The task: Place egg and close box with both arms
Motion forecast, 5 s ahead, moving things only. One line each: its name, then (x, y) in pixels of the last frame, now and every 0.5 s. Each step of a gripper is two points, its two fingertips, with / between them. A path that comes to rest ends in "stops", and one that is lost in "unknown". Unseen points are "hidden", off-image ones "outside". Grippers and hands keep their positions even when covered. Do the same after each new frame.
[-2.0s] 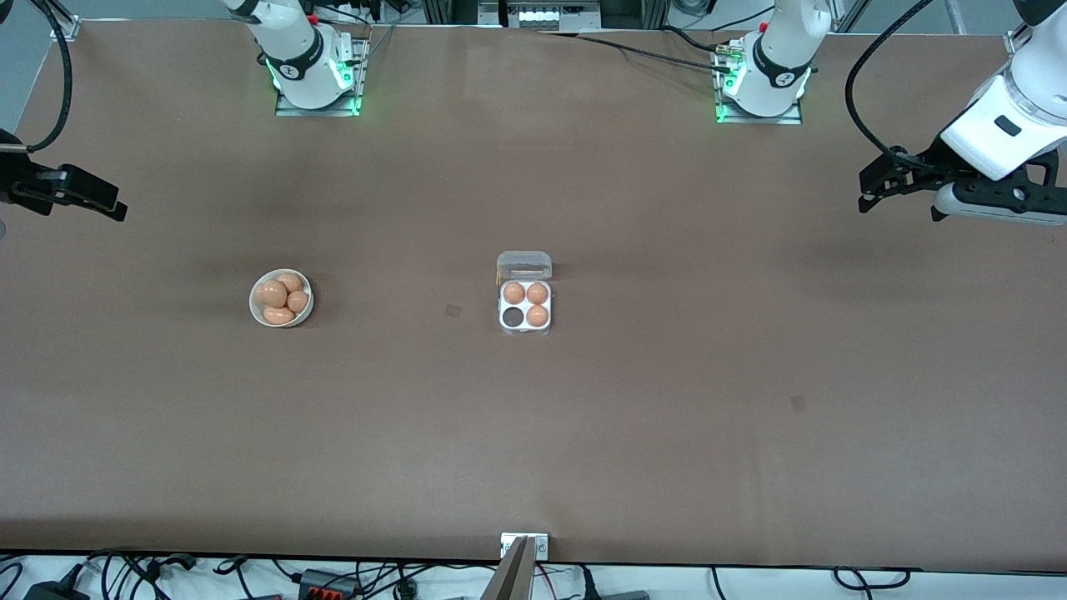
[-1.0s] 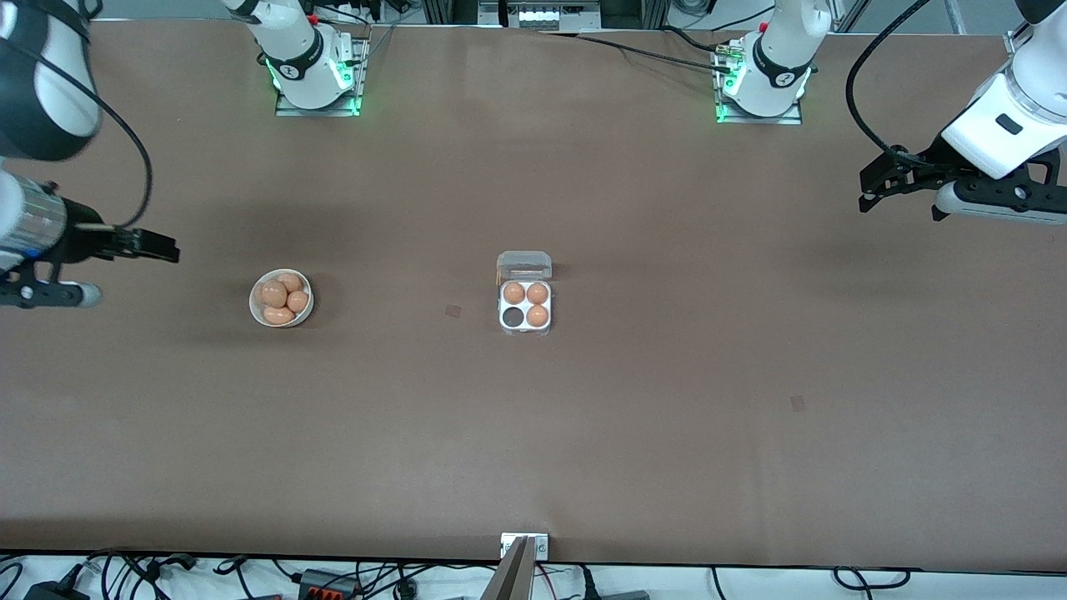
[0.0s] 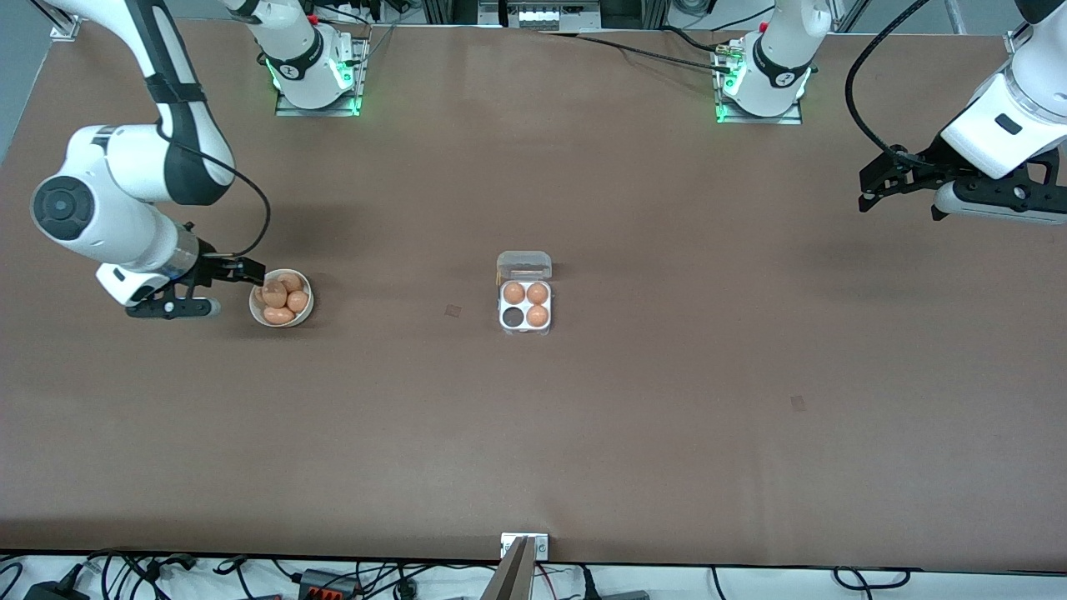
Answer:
brown egg: (273, 293) (273, 293) (273, 293) (273, 293) (273, 295) (273, 299) (275, 300) (274, 301) (273, 306) (272, 313) (272, 316)
robot's right gripper: (209, 282)/(257, 282) (230, 285)/(276, 283) (241, 286)/(286, 285) (245, 286)/(288, 285) (250, 287)/(285, 286) (260, 288)/(282, 287) (262, 288)/(284, 286) (261, 289)/(283, 287) (260, 295)/(282, 294) (258, 305)/(282, 303) (260, 305)/(280, 304)

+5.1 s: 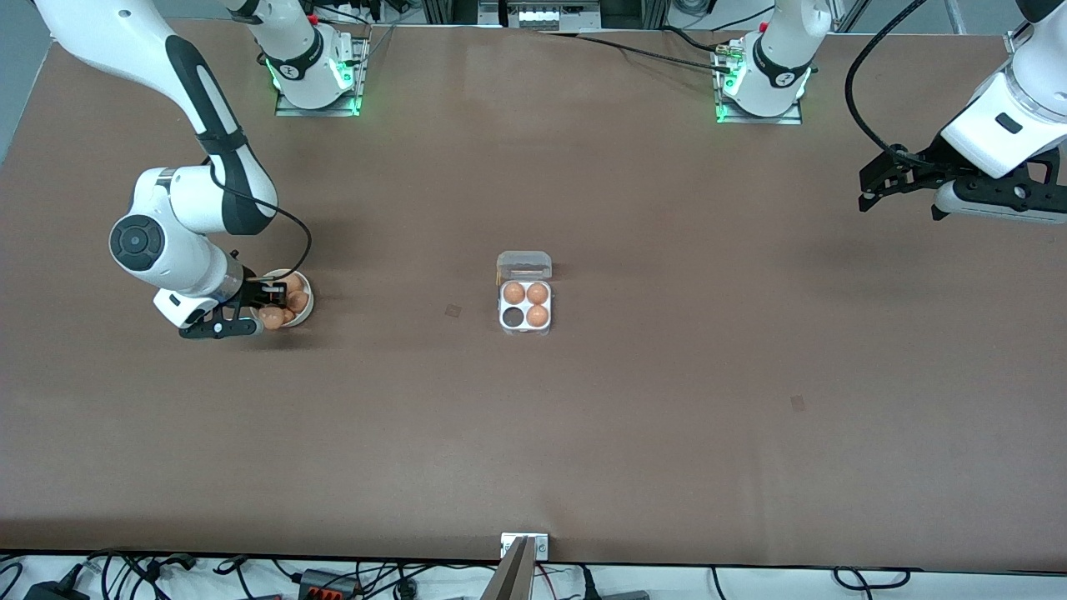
brown egg: (272, 317) (267, 317) (290, 293) (372, 300) (450, 307) (491, 308) (513, 302) (513, 305) (512, 308) stops
robot's right gripper: (260, 305)/(280, 304) (252, 306)/(273, 305) (273, 278)/(294, 277) (375, 271)/(390, 274) (451, 288)/(458, 299) (495, 289)/(498, 304) (513, 284)/(516, 300) (514, 286)/(517, 302) (513, 290)/(516, 306) (516, 289)/(519, 308) (511, 282)/(518, 317)

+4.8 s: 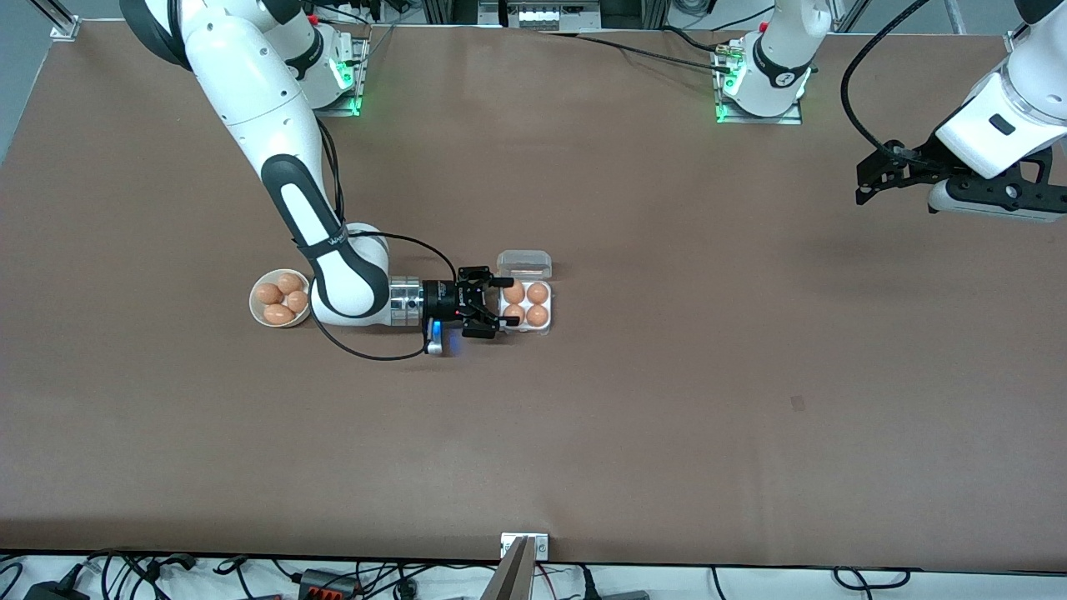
robot's left gripper: (858, 201)/(925, 209) (855, 190)/(921, 199) (846, 190)/(908, 198) (853, 193)/(870, 195) (763, 179)/(764, 179) (604, 178)/(605, 178) (544, 210)/(545, 210) (531, 245)/(532, 245) (529, 276)/(530, 277) (561, 270)/(561, 270) (645, 231)/(657, 232)
robot's right gripper: (513, 283)/(519, 317) (457, 287)/(468, 315) (268, 280)/(298, 295) (72, 228)/(127, 246) (69, 197)/(134, 214) (88, 215)/(150, 229) (81, 214)/(142, 230) stops

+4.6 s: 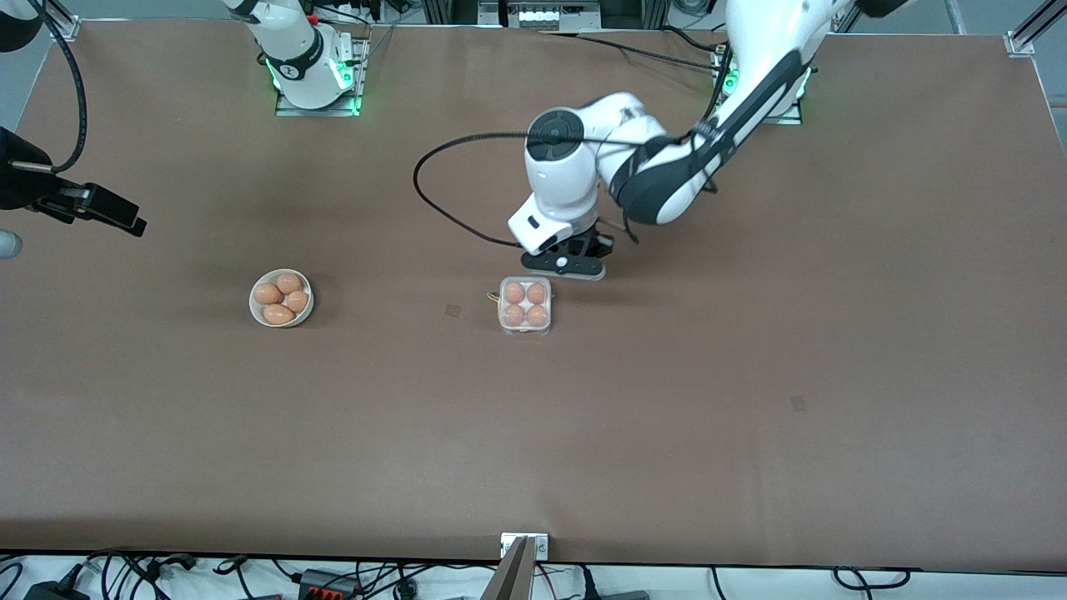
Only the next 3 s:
robot's left gripper: (577, 264)/(578, 264) (652, 220)/(674, 223) (702, 208)/(768, 210) (831, 207)/(902, 210) (875, 195)/(945, 198) (878, 190)/(946, 191) (878, 205)/(947, 206)

